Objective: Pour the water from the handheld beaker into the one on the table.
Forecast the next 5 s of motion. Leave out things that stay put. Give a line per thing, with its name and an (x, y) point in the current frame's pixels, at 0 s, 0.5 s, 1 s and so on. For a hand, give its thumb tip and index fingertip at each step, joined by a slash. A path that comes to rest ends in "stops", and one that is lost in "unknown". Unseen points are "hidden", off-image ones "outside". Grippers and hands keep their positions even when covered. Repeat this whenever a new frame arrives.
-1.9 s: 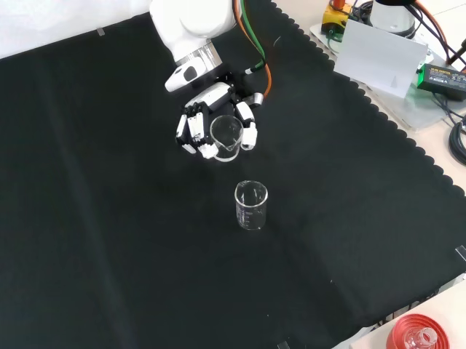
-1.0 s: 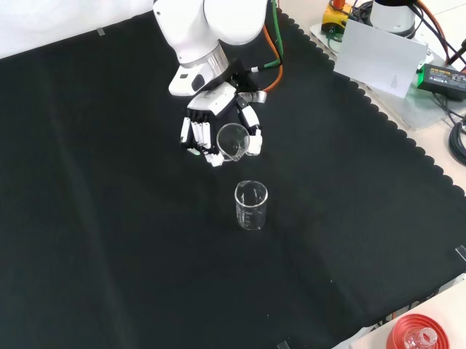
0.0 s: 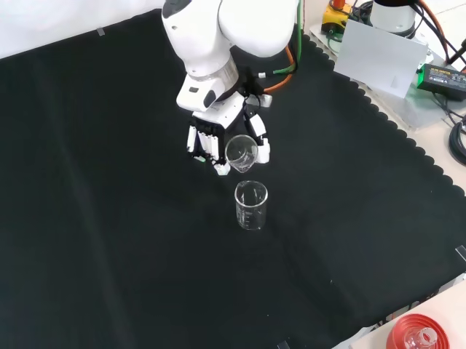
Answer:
clear glass beaker: (240, 151) (242, 154) (244, 156) (245, 160) (246, 163) (246, 164) (247, 164) stops
five-fingered robot hand: (262, 160)/(225, 172) (264, 163)/(226, 175) (265, 165)/(226, 176) (266, 168)/(227, 180) (267, 171)/(228, 184) stops

